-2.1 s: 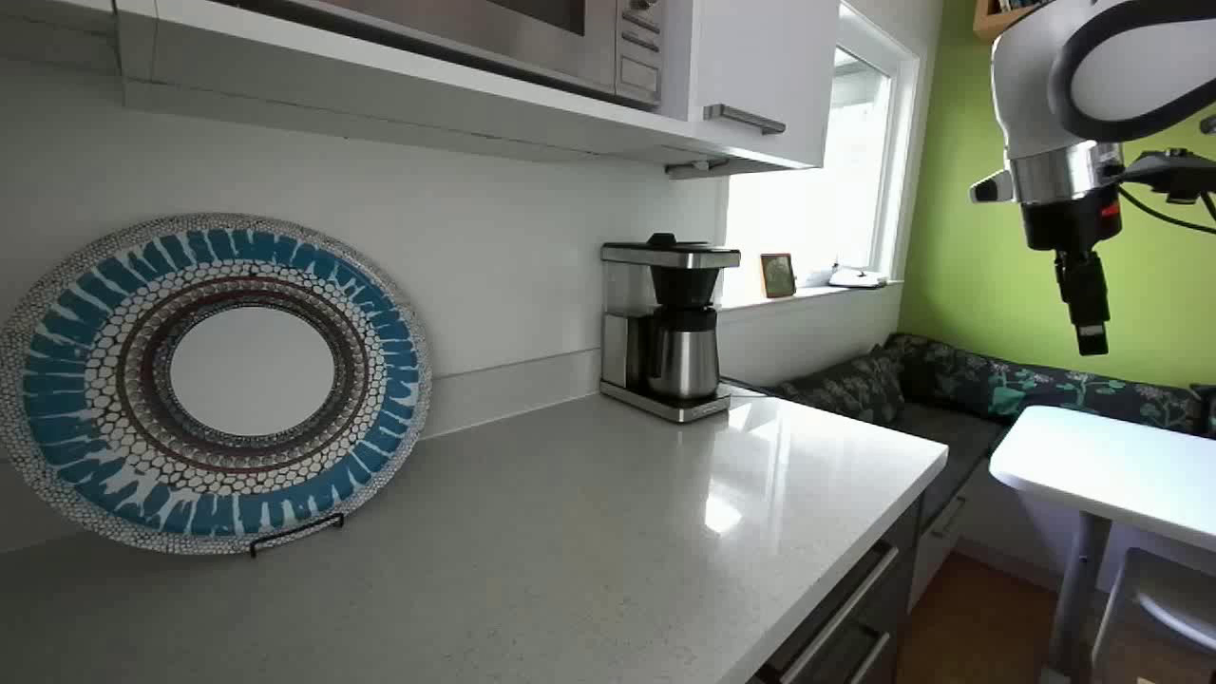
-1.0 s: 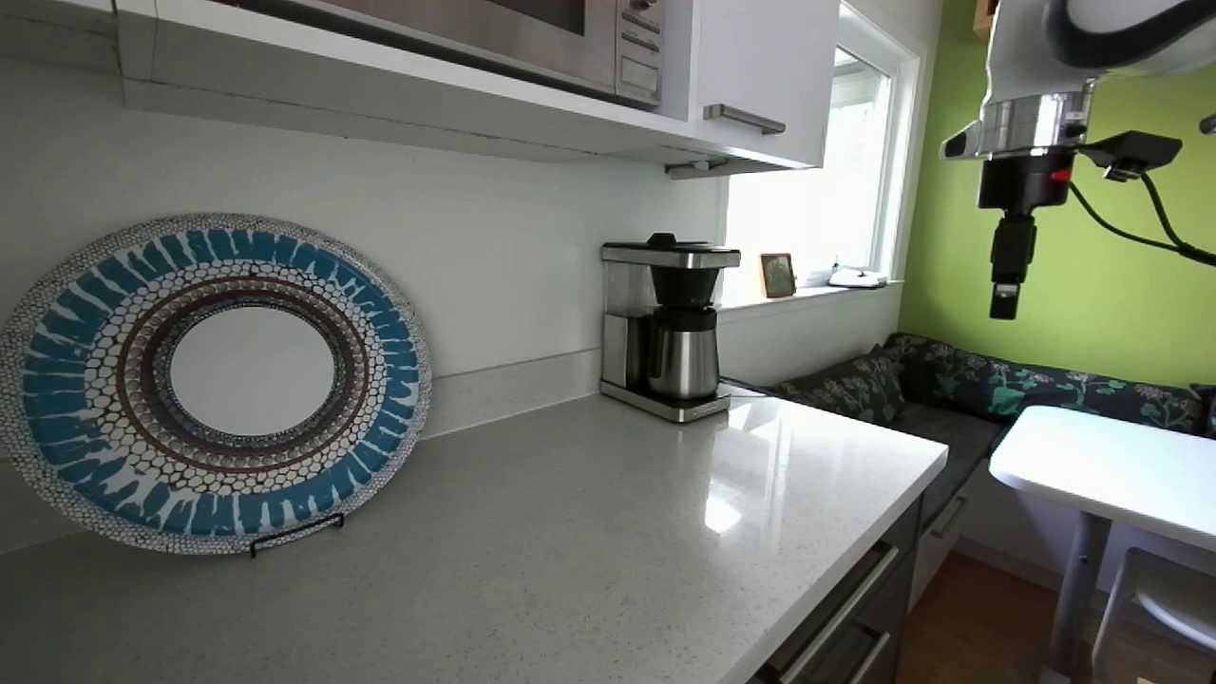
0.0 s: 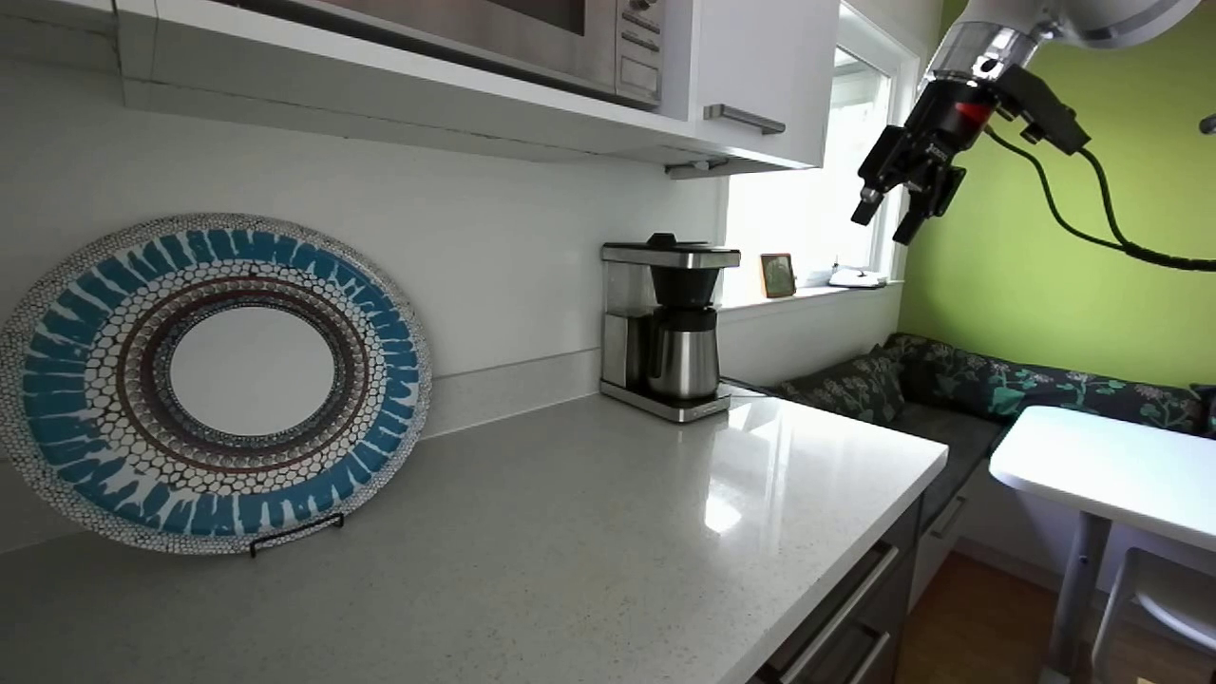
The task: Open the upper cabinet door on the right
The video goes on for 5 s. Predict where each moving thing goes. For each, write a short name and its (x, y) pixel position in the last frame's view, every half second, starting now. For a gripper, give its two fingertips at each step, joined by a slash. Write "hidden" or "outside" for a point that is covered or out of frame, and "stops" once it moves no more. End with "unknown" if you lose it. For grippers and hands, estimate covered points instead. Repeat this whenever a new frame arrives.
gripper: (899, 244)/(861, 227) (886, 233)/(847, 209) (858, 217)/(812, 178) (833, 194)/(789, 148) (828, 188)/(787, 140) (829, 187)/(788, 139) (828, 165)/(791, 113) (794, 147)/(764, 92) (771, 146)/(744, 91) (752, 135)/(737, 102) (744, 117)/(740, 109)

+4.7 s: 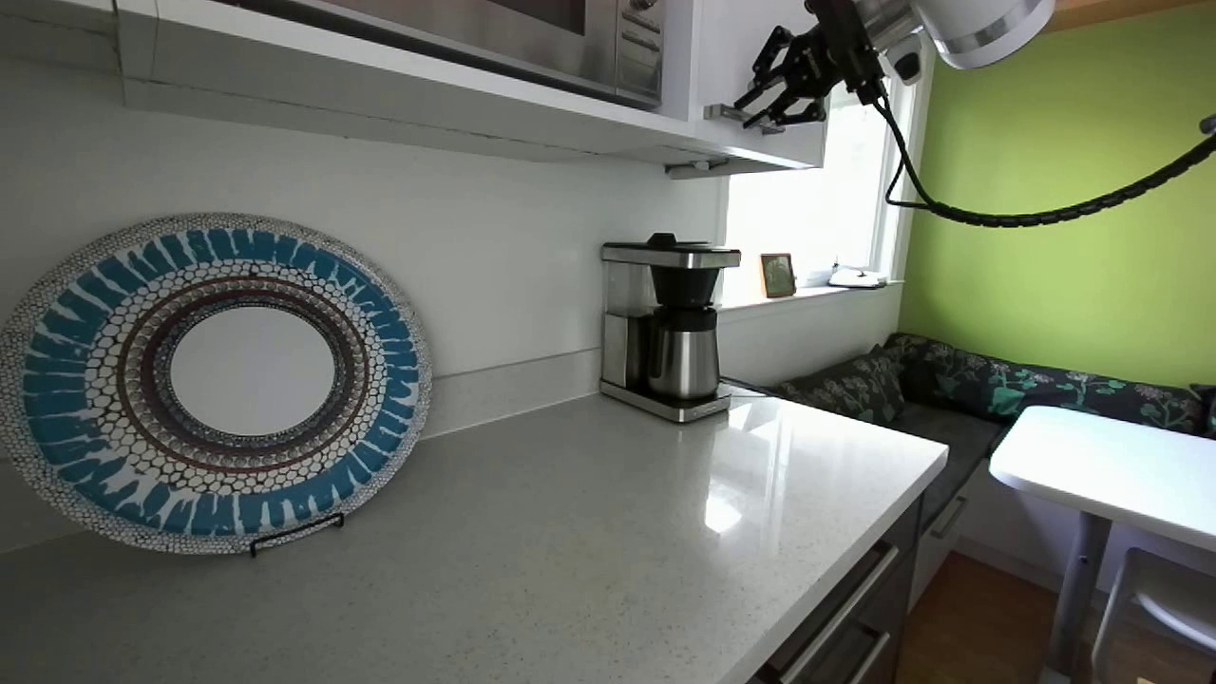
white cabinet door with metal handle: (764, 70) (764, 70) (764, 70) (764, 70) (764, 70) (767, 70) (780, 70) (802, 70) (832, 70) (834, 70) (845, 70)
gripper: (745, 126)/(737, 108) (744, 113)/(744, 112) (751, 130)/(742, 108) (747, 137)/(726, 88) (733, 130)/(724, 109) (734, 127)/(729, 116) (768, 124)/(762, 113) (810, 122)/(802, 111) (861, 121)/(852, 110) stops

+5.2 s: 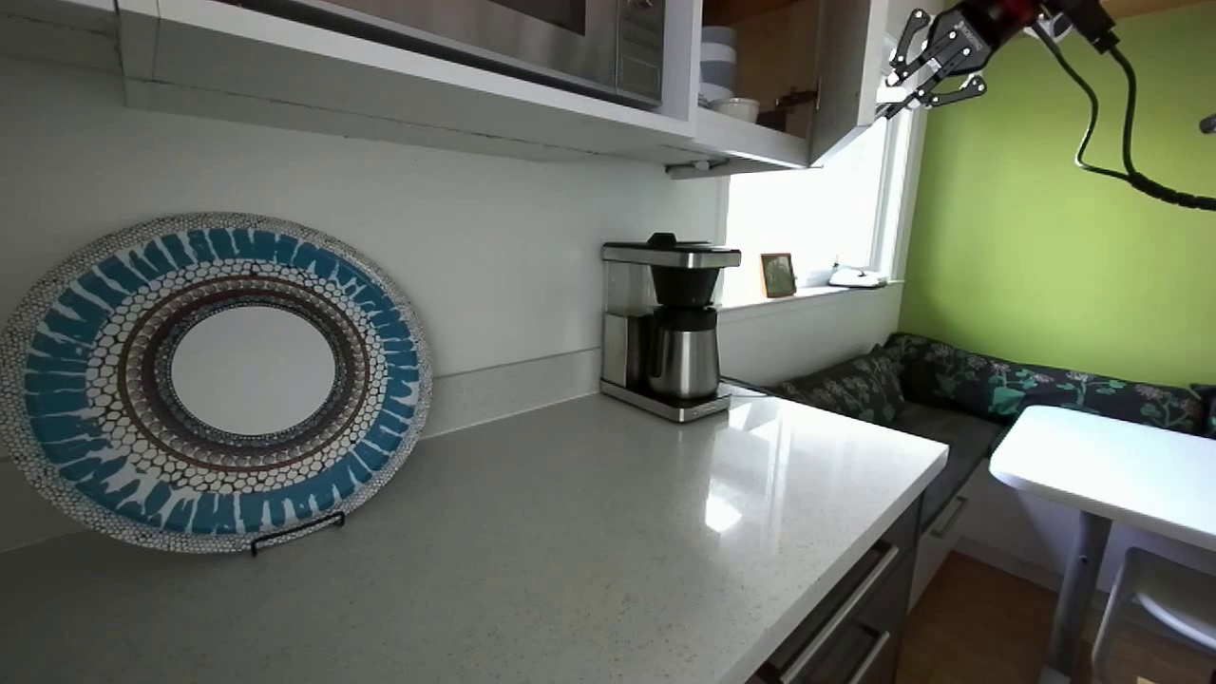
white cabinet door with metal handle: (849, 70) (890, 70) (916, 70) (928, 71) (935, 71) (942, 72) stops
gripper: (885, 121)/(876, 110) (942, 125)/(934, 115) (976, 130)/(969, 120) (988, 132)/(981, 121) (1000, 134)/(994, 125) (1005, 136)/(1000, 126) (1007, 136)/(1003, 127) (1009, 137)/(1005, 128) (989, 144)/(978, 126) (971, 155)/(946, 118) (990, 138)/(964, 100)

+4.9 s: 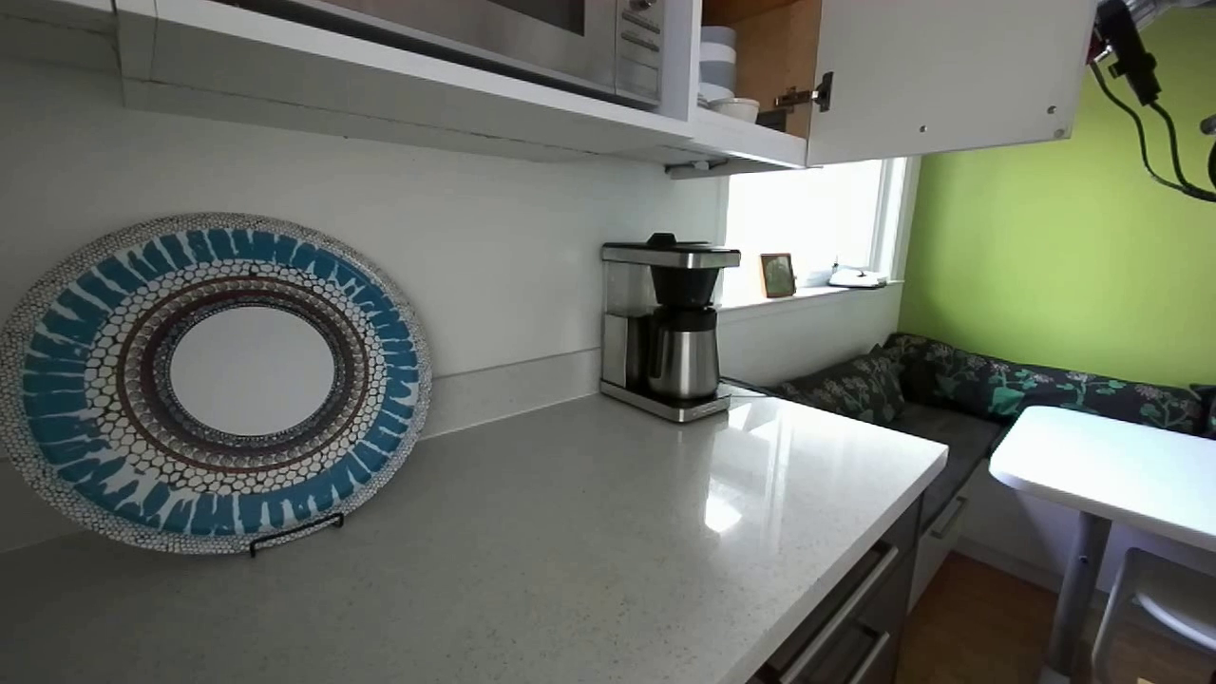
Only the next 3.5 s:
gripper: (985, 140)/(959, 102) (1036, 126)/(1009, 87) (1099, 106)/(1072, 67) (1158, 79)/(1130, 37) outside outside outside outside

